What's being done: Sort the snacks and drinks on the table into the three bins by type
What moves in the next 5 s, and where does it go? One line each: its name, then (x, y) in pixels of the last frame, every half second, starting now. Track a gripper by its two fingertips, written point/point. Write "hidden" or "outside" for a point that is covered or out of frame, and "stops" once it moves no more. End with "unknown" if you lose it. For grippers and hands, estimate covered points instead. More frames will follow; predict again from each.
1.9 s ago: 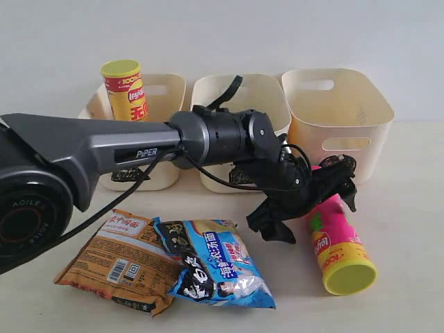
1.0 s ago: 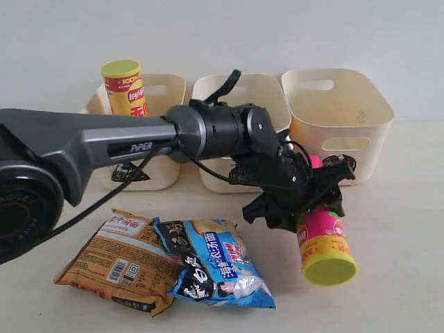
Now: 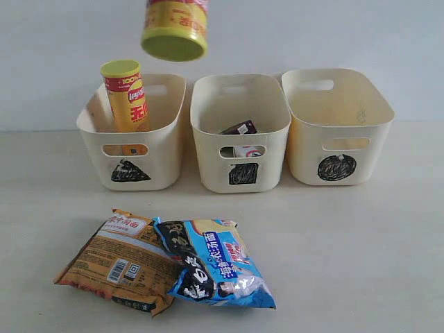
pink chip can: (179, 1) (163, 42) (166, 44) (155, 79) (151, 130) (148, 138) stops
yellow chip can: (129, 118) (129, 118) (129, 118) (122, 119) (115, 119) stops
robot's left gripper: outside (150, 45)/(184, 36) (153, 48)/(185, 55) (141, 71)/(174, 79) (134, 29)/(172, 34) (102, 20)/(105, 20) outside outside outside outside outside

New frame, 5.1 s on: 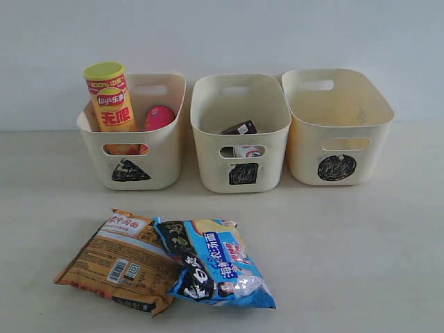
robot's right gripper: outside outside outside outside outside outside outside outside (290, 279)/(293, 274) (190, 321)/(230, 260) (187, 300)/(222, 244)

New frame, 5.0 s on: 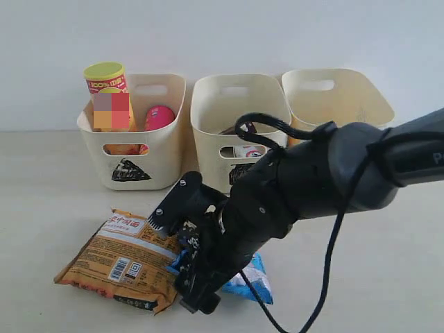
blue noodle packet: (216, 261) (222, 259) (240, 208) (354, 97) (361, 25) (337, 60) (322, 117) (318, 128) stops
robot's right gripper: (187, 300)/(222, 244) (202, 272)/(215, 254) (222, 209)/(236, 193) (336, 92)/(355, 83) (349, 13)/(367, 8) (327, 58)/(340, 55) (310, 86)/(347, 79) (347, 17)/(353, 16) (331, 77)/(331, 77) (177, 228)/(177, 228) (143, 286)/(194, 245)

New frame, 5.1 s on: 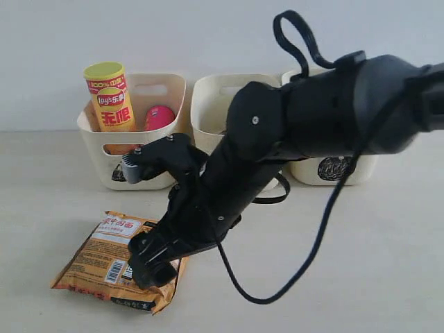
orange noodle packet: (128, 262) (128, 262) (128, 259) (131, 254) (140, 234) (171, 158) (304, 47) (336, 64) (334, 81) (330, 96) (329, 114)
robot's right gripper: (135, 284)/(187, 244) (114, 279)/(163, 233) (116, 290)/(159, 238) (130, 291)/(165, 248) (134, 261)/(172, 221) (152, 176)/(195, 143) (302, 60)/(349, 43) (325, 77)/(367, 65) (310, 103)/(348, 93) (312, 80)/(352, 70) (361, 75)/(363, 74)

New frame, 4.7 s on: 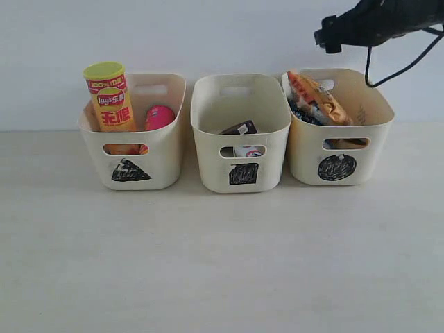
orange noodle packet: (326, 111) (331, 115) (334, 118) stops
robot's right gripper: (320, 41)/(363, 30) (421, 93)/(422, 93) outside outside outside outside outside outside outside outside outside

